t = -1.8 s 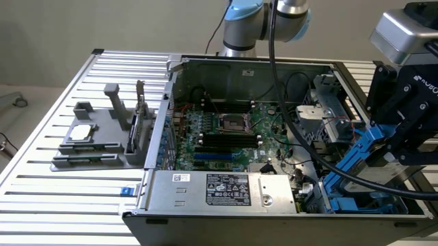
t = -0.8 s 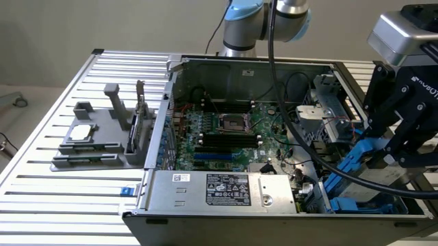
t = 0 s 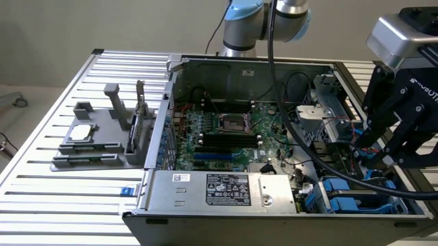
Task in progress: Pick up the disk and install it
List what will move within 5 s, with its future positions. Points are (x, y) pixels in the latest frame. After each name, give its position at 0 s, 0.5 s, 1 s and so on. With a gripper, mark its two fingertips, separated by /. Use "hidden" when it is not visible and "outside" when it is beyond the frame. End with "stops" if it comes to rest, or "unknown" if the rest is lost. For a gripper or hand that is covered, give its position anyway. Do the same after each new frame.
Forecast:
gripper: (358, 151)/(369, 171) (358, 152)/(368, 171) (360, 158)/(364, 167) (362, 162)/(362, 162) stops

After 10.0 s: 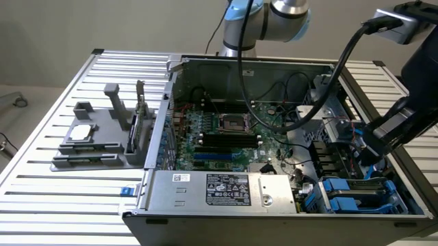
gripper: (365, 162)/(364, 162) (365, 163)/(365, 163) (365, 163)/(365, 163) (366, 163)/(365, 163) (368, 163)/(363, 164) (369, 164)/(363, 164) (372, 165)/(361, 164) (373, 165)/(361, 164) stops

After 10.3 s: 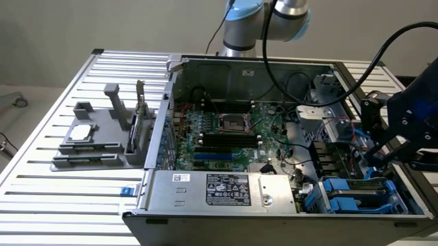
gripper: (376, 165)/(366, 158) (379, 163)/(370, 155) (381, 163)/(372, 155) (386, 163)/(377, 155) (388, 166)/(379, 159) (388, 172)/(379, 164) (386, 176)/(378, 168) (385, 179)/(376, 171) (383, 182)/(375, 174) stops

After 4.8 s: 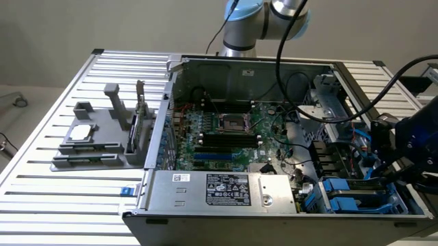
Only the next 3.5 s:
gripper: (382, 183)/(374, 175) (381, 181)/(373, 173) (383, 181)/(375, 173) (383, 181)/(375, 173) (381, 179)/(373, 171) (380, 177)/(372, 170) (379, 177)/(371, 169) (375, 174)/(372, 171)

